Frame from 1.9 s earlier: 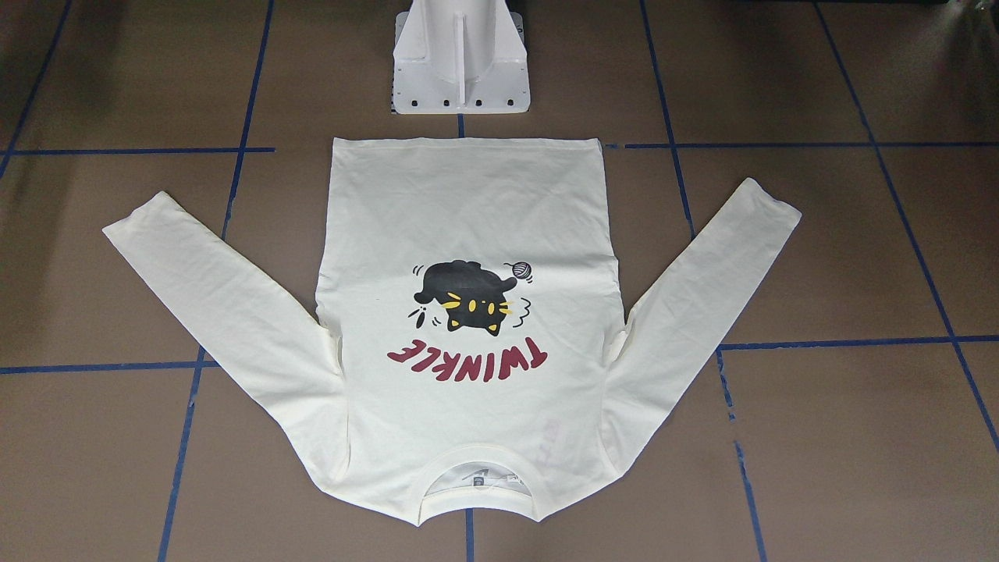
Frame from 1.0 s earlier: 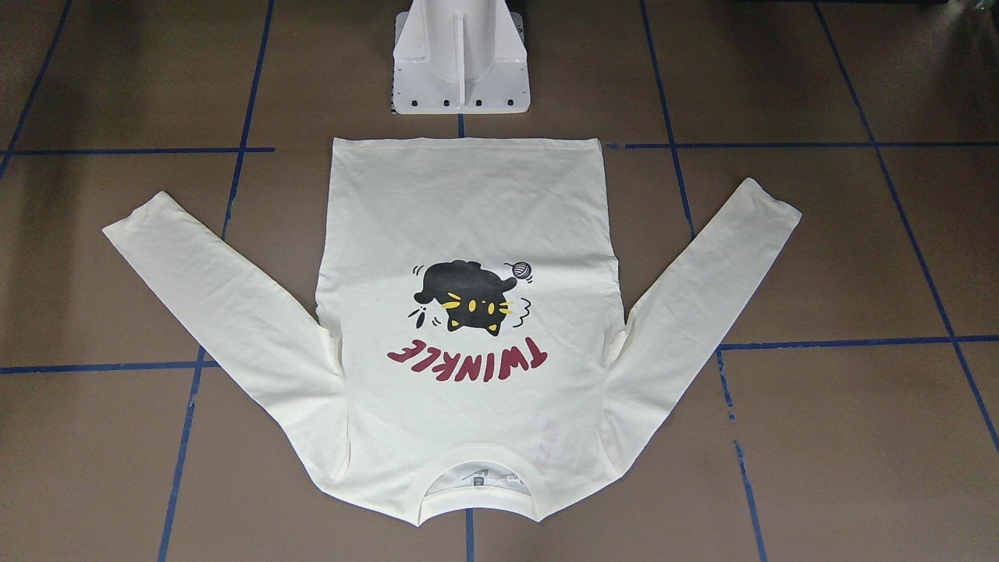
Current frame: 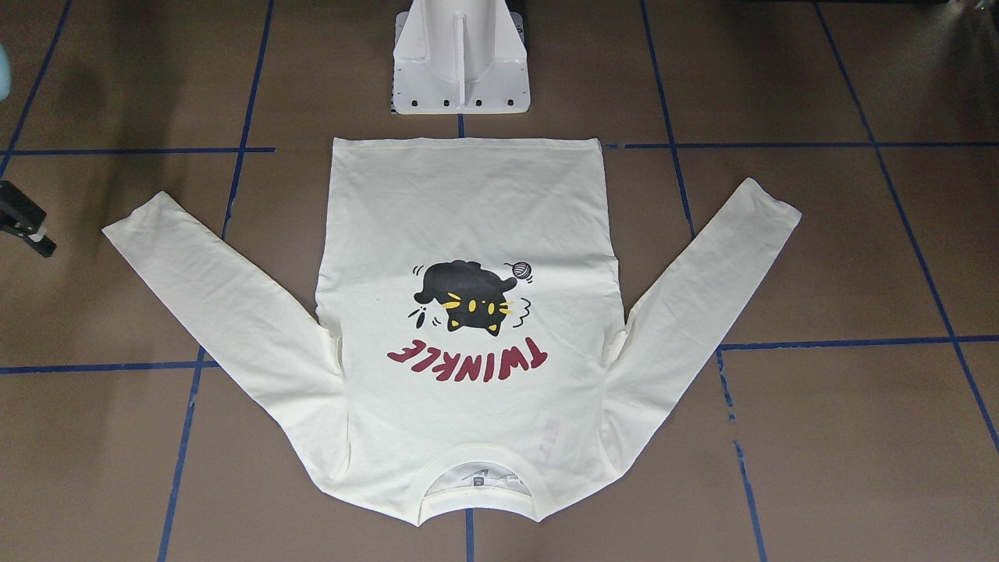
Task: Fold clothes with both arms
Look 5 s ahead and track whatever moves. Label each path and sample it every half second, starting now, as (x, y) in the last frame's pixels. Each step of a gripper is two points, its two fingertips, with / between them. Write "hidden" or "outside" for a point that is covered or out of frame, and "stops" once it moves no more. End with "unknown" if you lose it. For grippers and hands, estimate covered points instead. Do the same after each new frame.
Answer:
cream long-sleeve shirt with cat print: (462, 328) (462, 328) (462, 328) (462, 328) (463, 328) (466, 329) (469, 330) (473, 331) (484, 331) (493, 329) (496, 329)
robot's right gripper: (47, 252)/outside (113, 232)/(72, 236) (128, 229)/(91, 232) (129, 231)/(96, 233) (126, 233)/(100, 235) (119, 234)/(119, 234) (146, 230)/(146, 230) (207, 266)/(206, 266) (331, 280)/(330, 280) (517, 291)/(516, 291) (591, 303)/(590, 303)

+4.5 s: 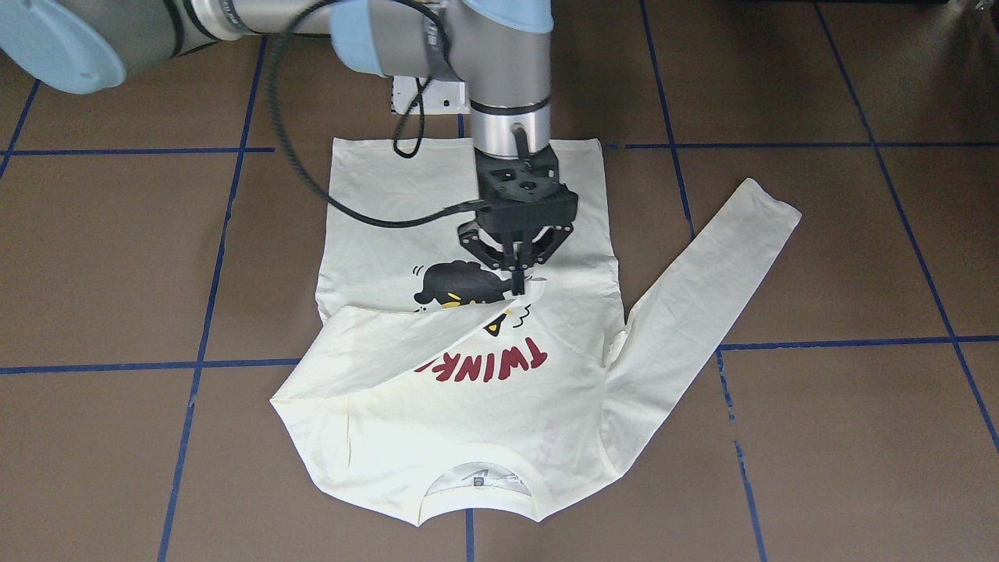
robot's left gripper: outside outside outside outside/(988, 278) (930, 289)/(865, 266) (851, 252)/(794, 232) (809, 224)/(759, 203) (792, 211)/(745, 189) (779, 206)/(736, 184) (765, 203)/(737, 189) (756, 197)/(749, 193)
robot's right gripper: (521, 292)/(520, 292) (592, 303)/(590, 303) (624, 309)/(584, 310) (576, 336)/(505, 338) (376, 345)/(302, 359) (149, 277)/(71, 301) (32, 203)/outside (5, 173)/outside stops

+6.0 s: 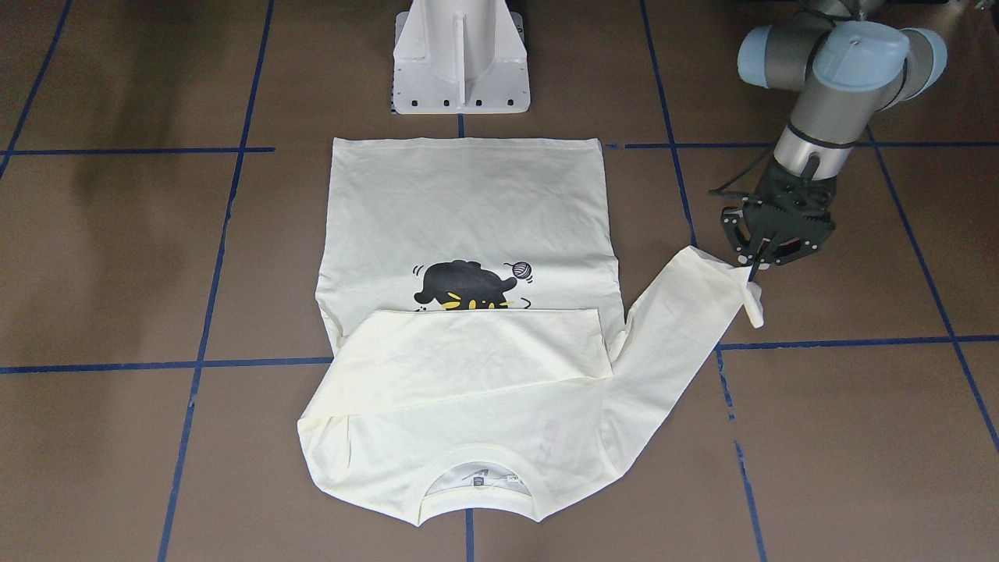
cream long-sleeve shirt with cat print: (493, 333) (482, 334) (477, 333) (473, 331) stops
robot's left gripper: (745, 278)/(743, 278) (657, 342)/(654, 341) (498, 322)/(495, 322) (424, 318)/(421, 317) (381, 325)/(375, 324) (394, 315)/(342, 302) (510, 328)/(446, 305) (712, 370)/(642, 339) (834, 385)/(759, 347) stops
robot's right gripper: outside outside outside outside outside outside (49, 230)/outside (235, 259)/(161, 283) (356, 289)/(288, 303) (392, 306)/(332, 318) (396, 323)/(341, 333)

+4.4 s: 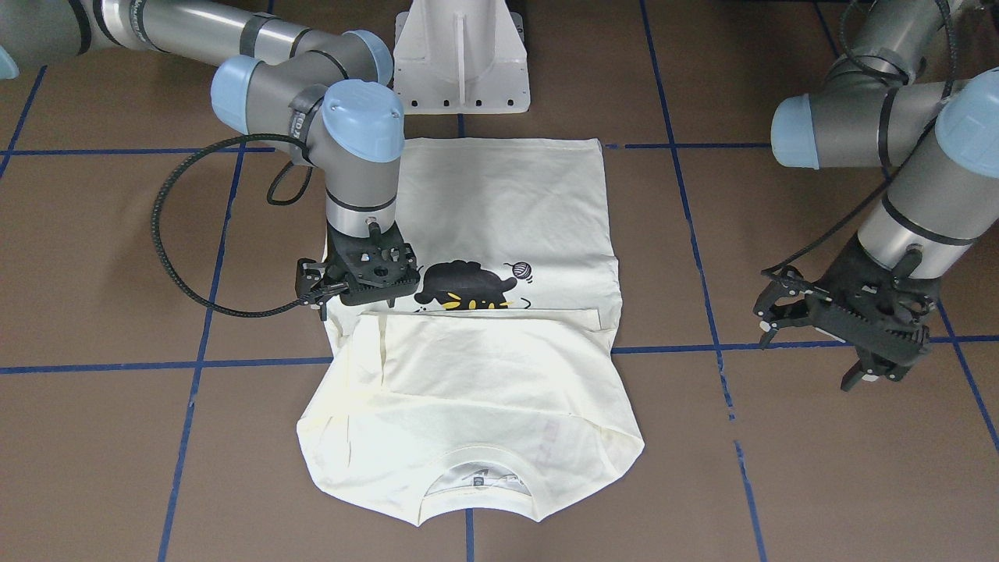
robot's left gripper: (840, 385)/(765, 346) (841, 384)/(766, 346) (842, 383)/(767, 345) (836, 382)/(762, 345) (828, 375)/(753, 340) (780, 292)/(713, 267) (700, 210)/(643, 194) (632, 162)/(586, 155) (613, 150)/(588, 149) stops
robot's right gripper: (387, 303)/(326, 316) (398, 320)/(342, 330) (386, 328)/(331, 340) (347, 343)/(290, 356) (288, 338)/(224, 354) (320, 272)/(253, 283) (348, 190)/(293, 194) (351, 129)/(303, 131) stops

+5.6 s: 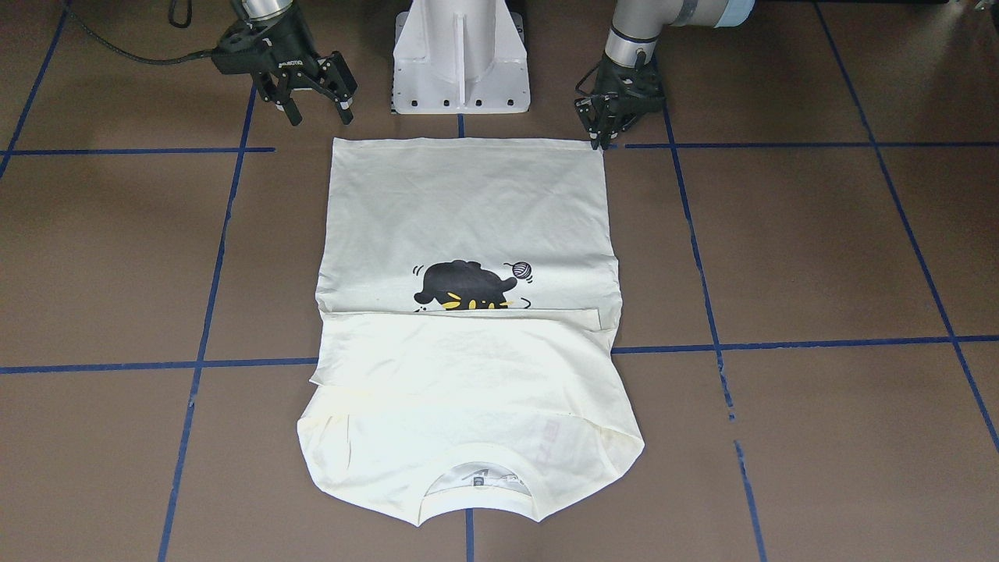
cream long-sleeve shirt with cat print: (468, 329) (468, 329) (468, 329) (468, 329) (468, 329) (468, 329) (468, 329) (468, 329) (468, 328) (468, 325) (462, 257)
robot's left gripper: (602, 149)/(593, 149) (594, 144)/(593, 144) (589, 139)/(589, 139) (577, 132)/(577, 132) (573, 132)/(573, 132) (573, 132)/(573, 132) (574, 132)/(573, 132) (574, 132)/(574, 132) (574, 133)/(574, 133) (572, 126)/(572, 126) (586, 47)/(586, 47)
robot's right gripper: (349, 124)/(302, 125) (346, 125)/(299, 126) (346, 127)/(299, 128) (344, 144)/(312, 141) (343, 151)/(312, 146) (346, 147)/(316, 143) (346, 147)/(321, 144) (346, 147)/(323, 144) (342, 146)/(331, 144) (339, 139)/(339, 139) (312, 58)/(311, 58)

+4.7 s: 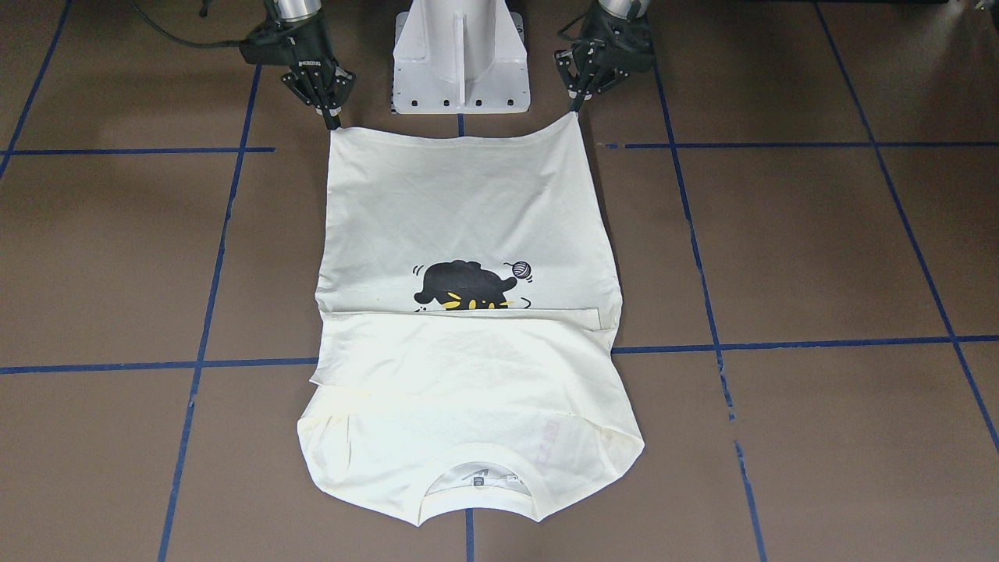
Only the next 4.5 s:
cream long-sleeve shirt with cat print: (468, 325) (460, 228) (462, 247) (464, 279) (467, 306) stops
robot's left gripper: (572, 110)/(572, 110) (594, 20)/(594, 20) (606, 45)/(605, 45) (652, 164)/(651, 164) (651, 285)/(650, 285) (646, 363)/(646, 363) (637, 367)/(632, 367) (648, 331)/(600, 321) (630, 245)/(579, 231) (622, 232)/(583, 223)
robot's right gripper: (336, 128)/(336, 128) (300, 30)/(300, 30) (298, 49)/(298, 49) (290, 167)/(290, 167) (280, 284)/(280, 284) (295, 350)/(295, 350) (302, 358)/(299, 357) (314, 352)/(265, 349) (309, 347)/(245, 347) (309, 347)/(245, 347)

